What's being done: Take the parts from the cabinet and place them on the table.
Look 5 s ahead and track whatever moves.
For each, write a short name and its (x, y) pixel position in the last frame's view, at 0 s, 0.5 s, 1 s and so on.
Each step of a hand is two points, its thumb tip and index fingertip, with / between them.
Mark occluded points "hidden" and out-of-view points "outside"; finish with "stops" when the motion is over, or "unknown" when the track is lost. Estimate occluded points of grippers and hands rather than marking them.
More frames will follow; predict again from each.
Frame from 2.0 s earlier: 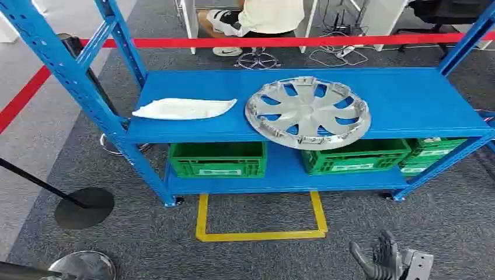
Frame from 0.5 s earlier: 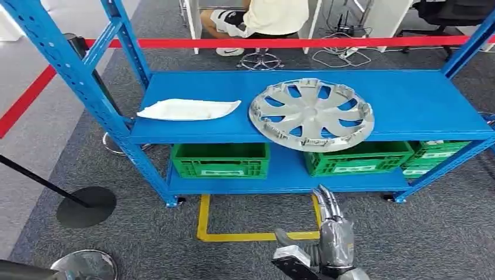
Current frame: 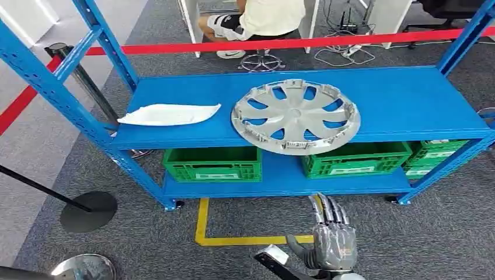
silver wheel hubcap: (295, 117) (311, 131) (309, 153) (327, 170) (327, 174) (333, 171) (340, 168) (352, 171) (341, 178) (326, 185) (326, 175)
right robot hand: (288, 237)/(312, 196) (303, 237)/(326, 193) (306, 234)/(333, 196) (310, 232)/(335, 195) (316, 229)/(339, 192) (330, 221)/(347, 189) (346, 213)/(357, 186) (357, 210)/(357, 199) (353, 224)/(347, 214) (346, 240)/(336, 228) (347, 237)/(338, 224)

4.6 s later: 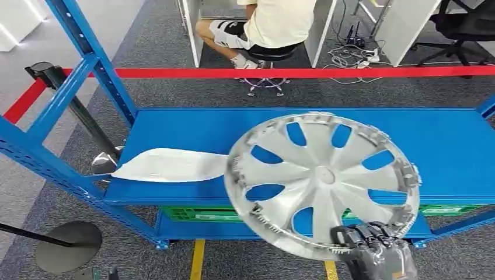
silver wheel hubcap: (323, 186) (327, 172) (334, 165) (336, 171) (336, 177) (348, 181) (360, 184) (366, 187) (372, 190) (365, 188) (372, 187)
right robot hand: (345, 243)/(334, 230) (348, 236)/(339, 223) (346, 231)/(338, 217) (337, 232)/(331, 218) (339, 237)/(331, 223) (350, 244)/(342, 230) (361, 252)/(353, 236) (367, 255)/(359, 239) (370, 256)/(364, 241) (370, 255)/(362, 240) (376, 256)/(368, 240)
left robot hand: outside outside (144, 272)/(109, 276) (144, 271)/(109, 273) (142, 271)/(107, 271) outside outside outside outside (155, 272)/(124, 274) (156, 274)/(126, 271)

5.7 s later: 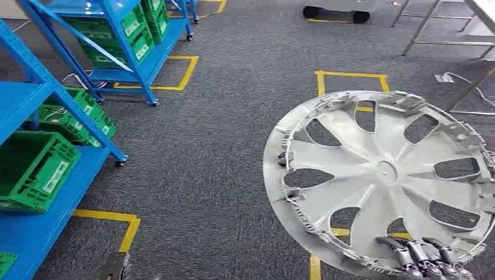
silver wheel hubcap: (382, 186) (401, 186) (387, 183) (393, 185) (399, 186) (405, 187) (393, 189) (384, 192) (377, 194) (386, 194) (379, 193)

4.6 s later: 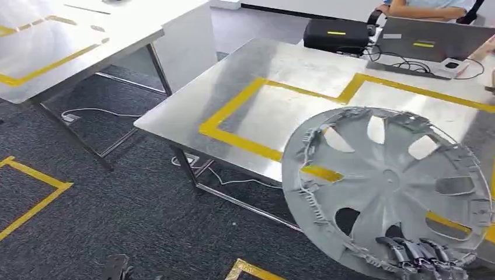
silver wheel hubcap: (388, 194) (377, 193) (396, 194) (406, 204) (403, 207) (397, 193) (390, 168) (355, 157) (321, 155) stops
right robot hand: (384, 256)/(377, 240) (387, 254)/(380, 237) (392, 254)/(385, 237) (398, 252)/(393, 240) (394, 246)/(391, 236) (386, 230)/(382, 219) (379, 204)/(376, 193) (346, 193)/(343, 182) (316, 194)/(312, 178) (312, 201)/(312, 165) (298, 210)/(302, 173)
left robot hand: (160, 277)/(132, 268) (159, 278)/(130, 268) (161, 276)/(131, 267) (160, 275)/(131, 266) (161, 276)/(131, 266) (164, 276)/(135, 265) (168, 273)/(141, 261) (172, 271)/(146, 258) (173, 267)/(147, 256) (167, 260)/(143, 258) (166, 278)/(144, 256)

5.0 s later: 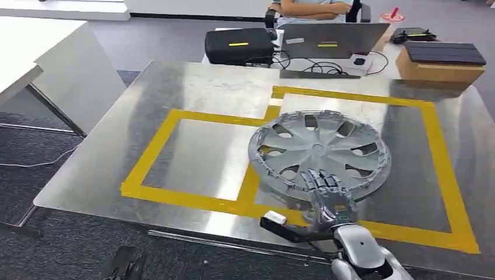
silver wheel hubcap: (319, 156) (329, 158) (323, 143) (316, 129) (303, 115) (312, 98) (349, 92) (408, 87) (462, 90) hidden hidden
right robot hand: (298, 210)/(302, 173) (268, 244)/(282, 193) (304, 250)/(320, 206) (341, 256)/(359, 218) (367, 261)/(377, 231) (360, 274)/(370, 251) outside outside outside outside outside
left robot hand: (166, 278)/(144, 256) (160, 279)/(134, 261) outside outside outside outside outside outside outside outside outside

